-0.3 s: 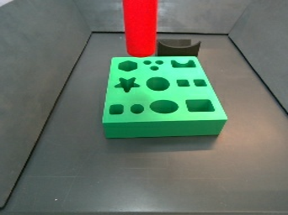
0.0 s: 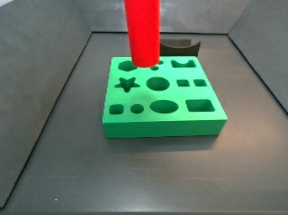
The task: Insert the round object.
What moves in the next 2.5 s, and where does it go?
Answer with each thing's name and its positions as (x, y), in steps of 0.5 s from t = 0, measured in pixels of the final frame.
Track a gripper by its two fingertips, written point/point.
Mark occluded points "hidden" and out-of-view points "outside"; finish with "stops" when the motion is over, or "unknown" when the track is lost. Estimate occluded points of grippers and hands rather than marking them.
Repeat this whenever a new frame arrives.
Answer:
red cylinder: (143, 26) (151, 38) (157, 48) (160, 53) (157, 59) (156, 63)
robot gripper: outside outside (141, 32)/(173, 31) (144, 38)/(175, 37) (142, 44)/(173, 45) (141, 48)/(171, 49)

